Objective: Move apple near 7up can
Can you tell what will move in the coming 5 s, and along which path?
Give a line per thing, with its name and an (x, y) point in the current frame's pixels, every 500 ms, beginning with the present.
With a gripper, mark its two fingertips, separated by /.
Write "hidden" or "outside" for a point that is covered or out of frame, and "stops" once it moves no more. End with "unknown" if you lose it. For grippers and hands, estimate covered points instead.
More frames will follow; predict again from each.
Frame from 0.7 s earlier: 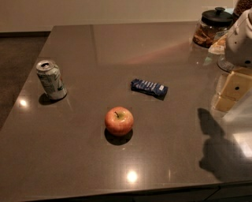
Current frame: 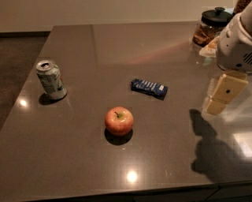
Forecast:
red apple: (119, 121) (119, 121) (119, 121) (119, 121) (119, 121) (118, 121) (114, 118) (99, 109) (86, 104) (75, 103) (71, 102)
robot gripper: (207, 118)/(201, 54) (177, 128)/(172, 64) (148, 138)/(143, 75) (131, 148)/(128, 87) (122, 151)/(121, 97) (115, 145)/(115, 105) (110, 136)/(111, 105) (94, 126)/(97, 97) (79, 121)/(84, 93) (67, 118)/(75, 91) (62, 115)/(72, 89)

